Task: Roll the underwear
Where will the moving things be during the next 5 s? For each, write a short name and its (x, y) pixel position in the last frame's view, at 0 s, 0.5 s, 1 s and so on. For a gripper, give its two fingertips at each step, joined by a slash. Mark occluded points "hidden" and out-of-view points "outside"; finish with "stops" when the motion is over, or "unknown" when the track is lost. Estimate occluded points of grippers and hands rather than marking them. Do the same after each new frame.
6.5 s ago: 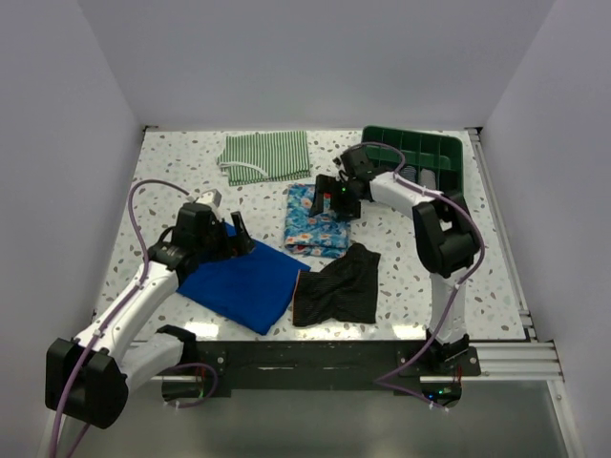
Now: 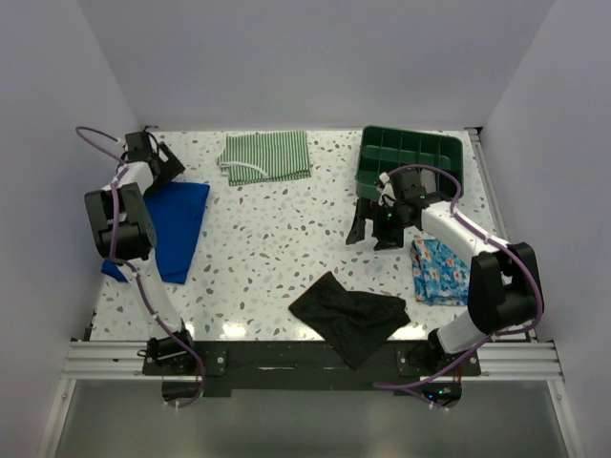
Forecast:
black pinstriped underwear: (349, 316) (349, 316) (349, 316) (335, 290) (329, 279) (329, 279) (329, 279) (329, 278) (321, 272) (304, 262) (300, 266)
robot's left gripper: (159, 189)/(181, 172) (183, 137)/(212, 124) (228, 220)/(256, 213) (232, 224)/(260, 218) (237, 233)/(265, 226) (217, 239)/(245, 228) (206, 246)/(234, 233) (207, 247)/(235, 234) (207, 248)/(234, 234) (205, 246)/(232, 232) (205, 244)/(232, 230)
robot's right gripper: (347, 242)/(373, 248) (328, 269)/(352, 263) (329, 290)/(336, 288) (321, 241)/(321, 241) (317, 236)/(343, 235) (299, 242)/(320, 238) (283, 249)/(300, 244) (284, 252)/(294, 248) (292, 248)/(292, 248) (283, 214)/(283, 214) (275, 247)/(276, 247)

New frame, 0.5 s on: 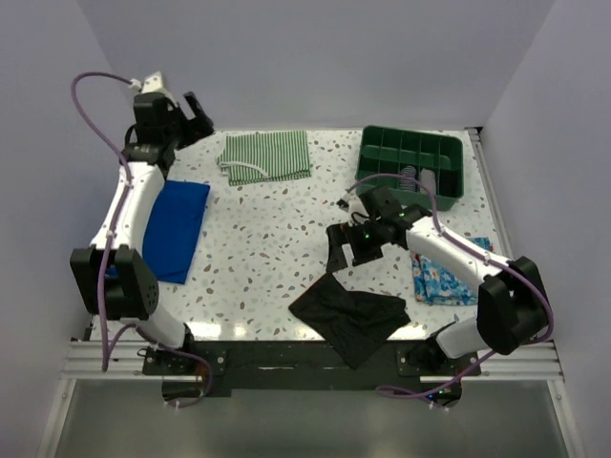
black pinstriped underwear: (349, 316) (349, 316) (335, 290) (329, 279) (329, 279) (329, 279) (329, 278) (320, 272) (304, 262) (300, 266) (300, 266)
robot's left gripper: (182, 137)/(212, 124) (227, 220)/(256, 213) (232, 224)/(260, 218) (237, 233)/(265, 226) (217, 239)/(245, 228) (206, 246)/(234, 233) stops
robot's right gripper: (328, 269)/(352, 263) (329, 290)/(336, 288) (321, 241)/(321, 241) (317, 236)/(343, 235) (299, 242)/(320, 238) (283, 249)/(300, 244) (284, 252)/(294, 248) (292, 248)/(292, 248) (283, 214)/(283, 214) (275, 247)/(276, 247) (269, 245)/(271, 245)

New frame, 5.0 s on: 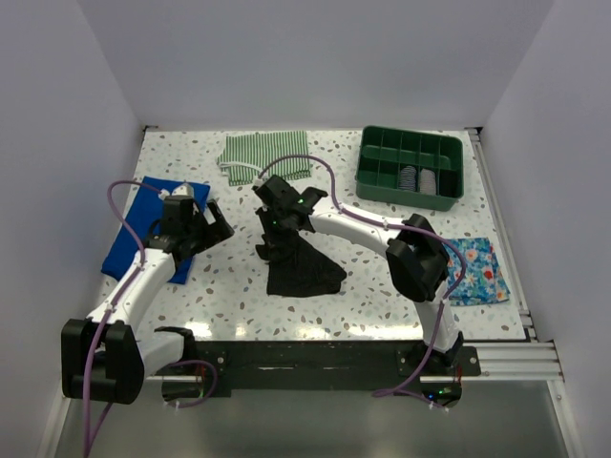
black pinstriped underwear: (300, 266) (300, 266) (300, 266) (300, 266) (297, 255) (315, 249) (317, 251) (317, 251) (311, 242) (305, 232) (299, 224)
robot's left gripper: (205, 244)/(232, 230) (206, 245)/(233, 231) (208, 245)/(235, 231) (210, 245)/(237, 232) (211, 245)/(238, 232) (217, 244)/(243, 233) (251, 241)/(273, 233) (270, 229)/(286, 222) (282, 230)/(283, 230) (265, 182)/(265, 182) (243, 190)/(243, 190)
robot's right gripper: (269, 245)/(271, 244) (273, 245)/(273, 245) (274, 241)/(275, 241) (274, 242)/(274, 242) (281, 211)/(281, 211) (341, 206)/(341, 206) (346, 215)/(346, 215) (345, 217)/(345, 217) (346, 217)/(346, 217) (363, 202)/(363, 202) (367, 206)/(367, 206)

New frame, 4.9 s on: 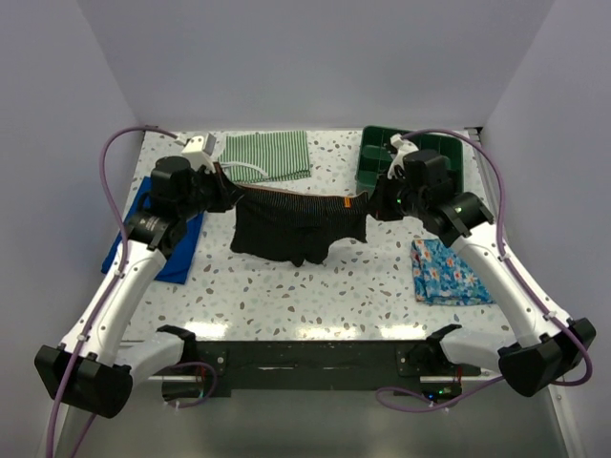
black pinstriped underwear: (299, 223) (299, 226) (300, 258) (301, 273) (299, 263) (298, 260) stops
robot's left gripper: (243, 190)/(243, 190) (239, 199)/(239, 199) (234, 221)/(234, 221) (255, 231)/(255, 231) (259, 210)/(260, 210) (235, 204)/(257, 200) (239, 257)/(258, 252) (235, 269)/(253, 262) (233, 273)/(251, 265) (231, 276)/(249, 268) (235, 211)/(257, 204)
robot's right gripper: (367, 206)/(367, 206) (361, 221)/(361, 221) (355, 240)/(355, 240) (354, 240)/(355, 240) (348, 230)/(358, 230) (346, 219)/(349, 219) (334, 245)/(334, 245) (292, 228)/(292, 228) (280, 224)/(280, 224) (277, 223)/(277, 223) (288, 218)/(289, 218)

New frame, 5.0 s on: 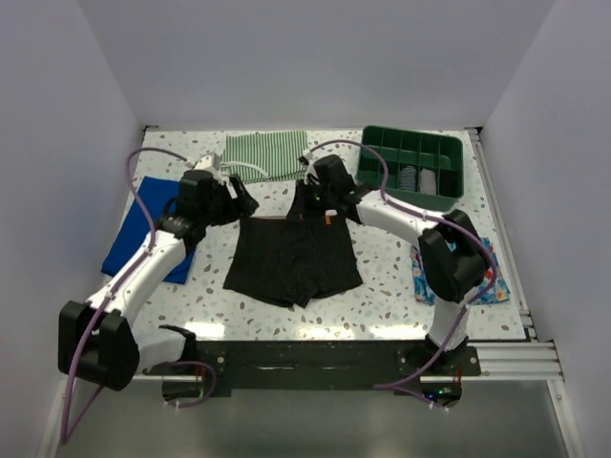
black pinstriped underwear: (294, 260) (294, 260) (294, 260) (296, 262) (300, 264) (303, 264) (304, 264) (304, 264) (304, 264) (305, 267) (305, 270)
robot's left gripper: (234, 212)/(257, 205) (251, 222)/(264, 217) (250, 224)/(262, 219) (251, 223)/(264, 218) (252, 224)/(268, 219) (268, 197)/(291, 194) (323, 209)/(348, 211) (339, 212)/(364, 212) (340, 217)/(365, 216) (342, 218)/(366, 216) (350, 221)/(371, 220)
robot's right gripper: (288, 218)/(289, 218) (315, 269)/(315, 269) (320, 284)/(320, 284) (329, 290)/(329, 290) (341, 292)/(341, 292) (365, 251)/(385, 255) (372, 272)/(385, 278) (370, 277)/(381, 281) (372, 280)/(375, 281) (370, 289)/(370, 289) (372, 292)/(372, 292)

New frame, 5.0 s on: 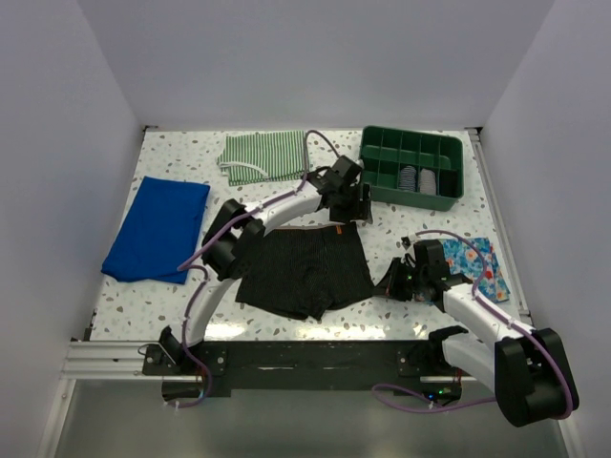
black pinstriped underwear: (305, 270) (305, 270) (305, 270) (305, 270) (306, 270) (307, 270) (307, 270) (308, 267) (301, 264) (294, 265) (289, 264)
robot's left gripper: (351, 222)/(372, 221) (354, 228)/(370, 227) (351, 226)/(366, 227) (352, 220)/(367, 222) (347, 223)/(363, 226) (354, 225)/(360, 226) (360, 226)/(360, 226) (357, 214)/(357, 214) (348, 203)/(348, 203) (320, 198)/(320, 198) (293, 201)/(293, 201)
robot's right gripper: (372, 292)/(372, 292) (373, 292)/(373, 292) (373, 292)/(373, 292) (373, 292)/(373, 292) (373, 293)/(373, 293) (373, 293)/(373, 293) (373, 293)/(373, 293) (372, 285)/(372, 285) (356, 275)/(356, 275) (329, 276)/(329, 276) (299, 278)/(299, 278)

